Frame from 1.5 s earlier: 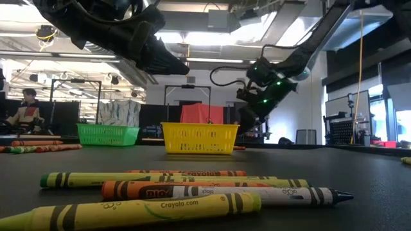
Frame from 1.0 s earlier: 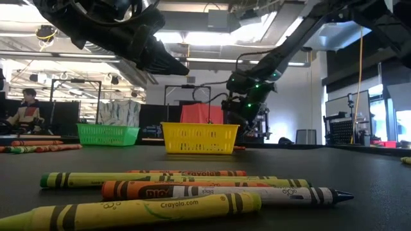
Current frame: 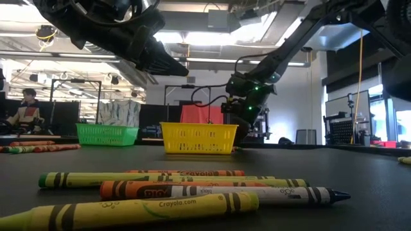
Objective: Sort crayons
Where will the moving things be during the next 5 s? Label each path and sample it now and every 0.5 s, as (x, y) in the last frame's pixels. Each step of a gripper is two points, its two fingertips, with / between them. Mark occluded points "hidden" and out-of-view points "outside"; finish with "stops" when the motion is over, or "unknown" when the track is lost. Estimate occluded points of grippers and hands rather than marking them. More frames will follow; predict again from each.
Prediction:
orange crayon: (229, 148) (227, 136) (226, 124) (258, 101) (291, 80) hidden hidden hidden hidden hidden hidden
left gripper: (189, 71)/(186, 75) (189, 67)/(187, 73) (190, 64)/(187, 70) (190, 56)/(187, 65) (189, 49)/(186, 60) (189, 47)/(185, 59) (188, 46)/(185, 58) (190, 45)/(186, 56) (190, 42)/(186, 53) (191, 46)/(187, 56) (192, 48)/(187, 58)
right gripper: (232, 148)/(236, 148) (232, 136)/(236, 136) (232, 125)/(235, 125) (268, 102)/(272, 102) (304, 82)/(310, 82) outside outside outside (356, 62)/(360, 65) (281, 90)/(284, 92) (262, 112)/(267, 113)

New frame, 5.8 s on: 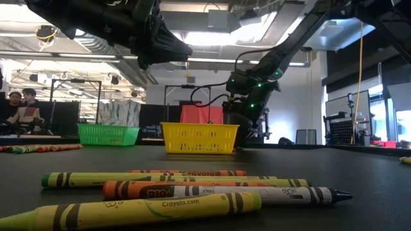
green crayon: (232, 148) (232, 148) (240, 129) hidden hidden hidden hidden hidden hidden hidden hidden
left gripper: (192, 51)/(187, 60) (192, 51)/(187, 60) (190, 45)/(186, 55) (189, 40)/(185, 50) (187, 36)/(184, 46) (186, 31)/(184, 42) (186, 32)/(184, 43) (187, 33)/(184, 43) (186, 47)/(183, 56) (184, 72)/(180, 77) (183, 81)/(179, 86)
right gripper: (232, 148)/(239, 148) (233, 148)/(237, 148) (242, 131)/(246, 131) outside outside outside outside outside outside (243, 127)/(249, 128) (235, 138)/(241, 138)

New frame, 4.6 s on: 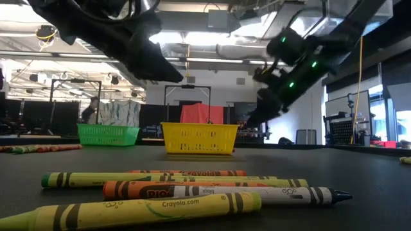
red crayon: (222, 150) (222, 150) (222, 150) (223, 149) (233, 145) (237, 134) (220, 96) (201, 52) (187, 32) (180, 35) (174, 57)
left gripper: (184, 77)/(179, 81) (183, 83)/(179, 87) (183, 84)/(179, 88) (184, 83)/(179, 87) (184, 83)/(179, 87) (184, 83)/(180, 87) (185, 84)/(181, 87) (187, 58)/(184, 65) (187, 35)/(186, 46) (188, 31)/(185, 40) (181, 54)/(178, 59)
right gripper: (243, 127)/(249, 128) (233, 141)/(239, 141) (230, 147)/(235, 147) (232, 149)/(236, 149) (243, 146)/(246, 146) (248, 135)/(252, 136) (232, 98)/(235, 100) (212, 59)/(215, 62) (198, 43)/(200, 47) (195, 46)/(197, 50) (208, 66)/(210, 69)

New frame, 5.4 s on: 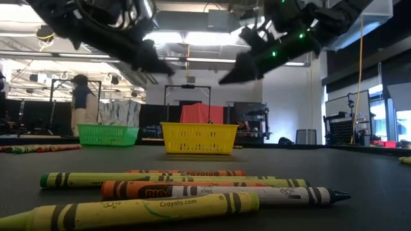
red crayon: (169, 74) (125, 104) hidden hidden hidden hidden hidden hidden hidden hidden hidden
yellow crayon: (231, 147) (231, 147) (231, 147) (231, 147) (231, 147) (231, 147) (231, 146) (244, 119) (274, 96) hidden hidden
left gripper: (175, 73)/(171, 75) (132, 101)/(128, 102) (117, 119)/(114, 119) (138, 107)/(135, 109) (166, 88)/(162, 91) (168, 82)/(164, 86) (169, 77)/(166, 81) (169, 77)/(166, 82) (167, 78)/(165, 83) (168, 75)/(166, 80) (170, 71)/(167, 76)
right gripper: (218, 81)/(221, 84) (230, 99)/(234, 101) (227, 113)/(232, 114) (227, 129)/(234, 129) (230, 145)/(237, 145) (231, 146)/(236, 146) (232, 147)/(236, 147) (245, 121)/(248, 121) (277, 96)/(282, 96) outside outside

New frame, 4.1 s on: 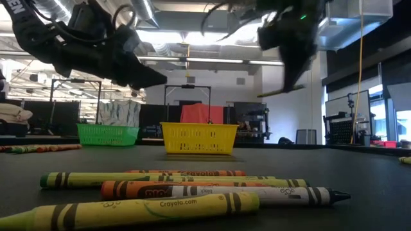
yellow plastic basket: (200, 138) (200, 138) (200, 138) (200, 138) (200, 138) (200, 138) (200, 138) (198, 138) (189, 138) stops
left gripper: (167, 78)/(165, 83) (168, 74)/(166, 79) (170, 70)/(168, 75) (169, 73)/(166, 79) (164, 88)/(161, 92) (159, 103)/(156, 106) (152, 126)/(148, 127) (157, 134)/(153, 136) (160, 141)/(154, 141) (158, 142)/(151, 143) (155, 143)/(148, 144)
right gripper: (284, 91)/(290, 91) outside outside outside outside (292, 115)/(297, 117) (242, 123)/(246, 124) (229, 134)/(234, 135) (224, 138)/(228, 139) (224, 142)/(228, 143) (224, 146)/(228, 147)

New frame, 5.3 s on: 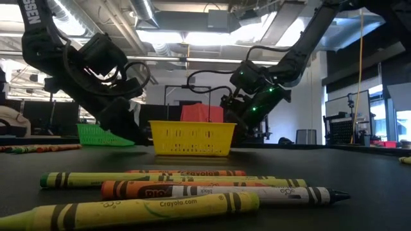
yellow-green crayon: hidden hidden hidden (209, 95) (203, 81) (234, 90) hidden hidden hidden hidden hidden
left gripper: (153, 143)/(146, 145) (156, 119)/(151, 122) (159, 94)/(155, 100) (165, 77)/(162, 84) (173, 72)/(171, 81) (172, 74)/(173, 84) (165, 74)/(167, 86) (164, 69)/(166, 82) (164, 63)/(166, 77) (166, 64)/(167, 77) (171, 76)/(169, 86)
right gripper: (224, 149)/(229, 149) (224, 131)/(228, 132) (224, 113)/(228, 114) (217, 96)/(222, 98) (214, 84)/(219, 87) (248, 92)/(252, 96) outside outside outside outside outside

